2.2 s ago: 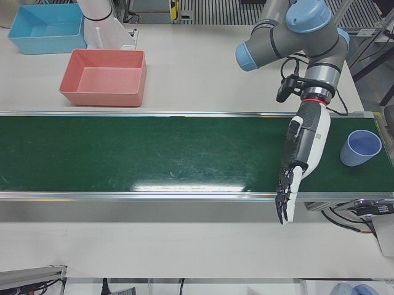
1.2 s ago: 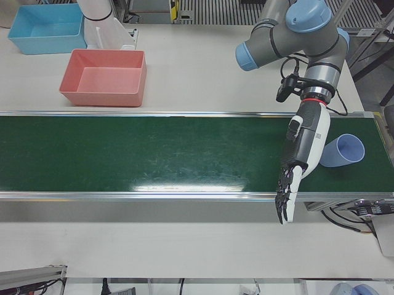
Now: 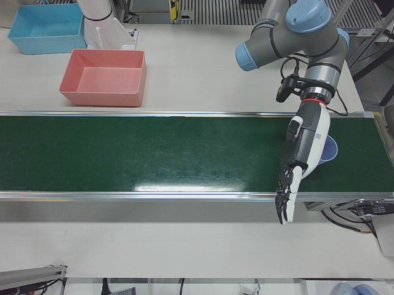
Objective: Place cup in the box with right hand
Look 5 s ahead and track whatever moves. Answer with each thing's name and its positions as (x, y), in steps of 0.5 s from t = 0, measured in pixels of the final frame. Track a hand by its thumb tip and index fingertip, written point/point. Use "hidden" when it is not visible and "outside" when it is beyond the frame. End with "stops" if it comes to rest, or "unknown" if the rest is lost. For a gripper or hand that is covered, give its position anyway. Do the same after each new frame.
blue plastic cup: (318, 150) (304, 149) (289, 149) (276, 148) (263, 148) (251, 148) (239, 148) (228, 148) (216, 148) (199, 148) (186, 148)

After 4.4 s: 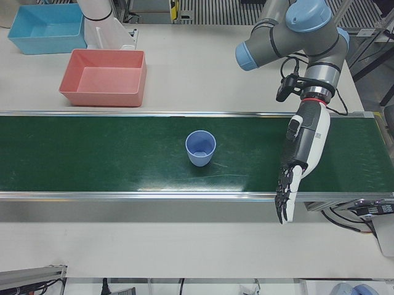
blue plastic cup: (201, 148) (188, 148) (174, 147) (159, 147) (145, 147) (131, 147) (118, 147) (105, 147) (93, 147) (80, 147) (68, 147)

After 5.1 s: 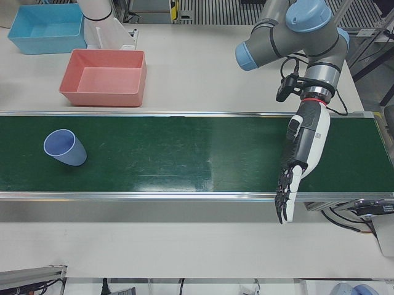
blue plastic cup: (65, 147) (52, 147) (40, 147) (28, 147) (15, 147) (7, 147) (4, 147) (0, 147) hidden hidden hidden

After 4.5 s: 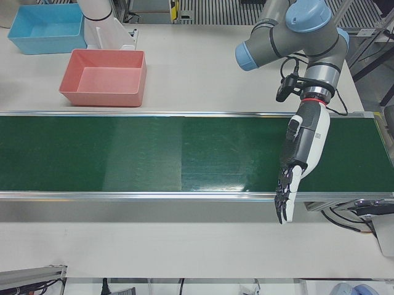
blue plastic cup: hidden hidden hidden hidden hidden hidden hidden hidden (35, 48) (81, 64) (127, 80)
left robot hand: outside outside outside outside outside outside outside outside (34, 23)/(42, 44) (50, 20)/(70, 53) (66, 18)/(98, 62)

